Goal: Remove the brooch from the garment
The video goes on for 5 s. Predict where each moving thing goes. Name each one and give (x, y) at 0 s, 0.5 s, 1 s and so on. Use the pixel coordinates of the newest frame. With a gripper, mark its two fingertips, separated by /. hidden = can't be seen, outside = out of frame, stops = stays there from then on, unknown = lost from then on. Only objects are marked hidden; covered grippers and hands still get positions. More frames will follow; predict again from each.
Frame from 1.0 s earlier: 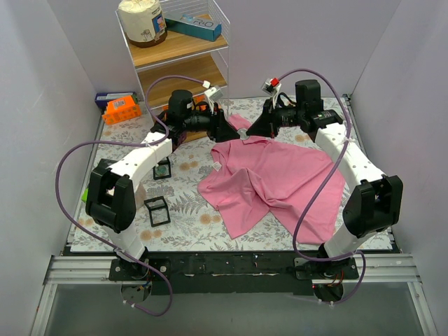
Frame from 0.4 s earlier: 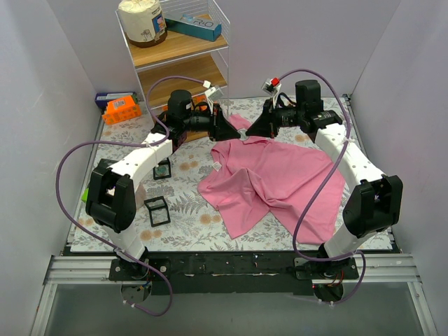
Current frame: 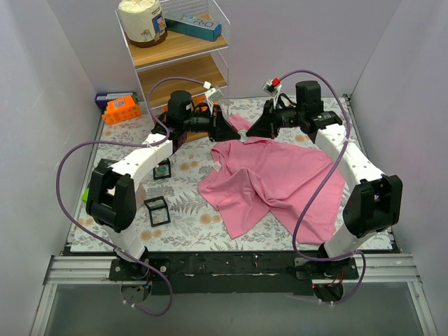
robot's left gripper: (241, 136)/(241, 137) (241, 138)/(241, 139) (241, 139)/(241, 139) (241, 139)/(242, 139) (241, 139)/(241, 139) (240, 138)/(240, 139) (240, 135)/(240, 136) (240, 133)/(240, 134) (240, 140)/(240, 140) (233, 150)/(234, 151) (220, 158)/(221, 159)
robot's right gripper: (246, 133)/(246, 133) (245, 137)/(246, 136) (244, 141)/(245, 138) (244, 140)/(245, 138) (243, 139)/(244, 138) (242, 137)/(243, 136) (243, 133)/(244, 133) (244, 130)/(245, 130) (253, 113)/(255, 112) (259, 131)/(266, 123) (283, 177)/(288, 169)

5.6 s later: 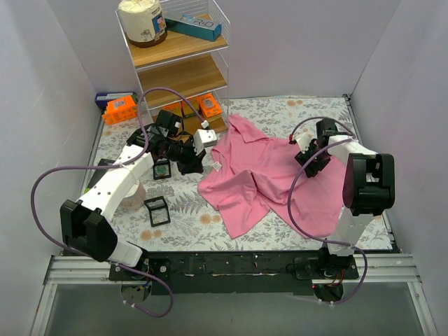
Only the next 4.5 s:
robot's left gripper: (203, 170)/(203, 171) (174, 192)/(174, 193) (151, 220)/(151, 221) (150, 209)/(151, 210) (153, 205)/(153, 206) (152, 207)/(153, 208) (152, 205)/(152, 207) (154, 205)/(156, 211) (160, 210)/(163, 217) (194, 180)/(200, 193)
robot's right gripper: (309, 176)/(316, 169) (303, 164)/(311, 156) (293, 164)/(301, 156) (293, 168)/(302, 160) (293, 168)/(302, 160) (293, 168)/(302, 160) (292, 169)/(301, 160) (292, 169)/(301, 161) (292, 169)/(301, 161) (285, 140)/(299, 130)

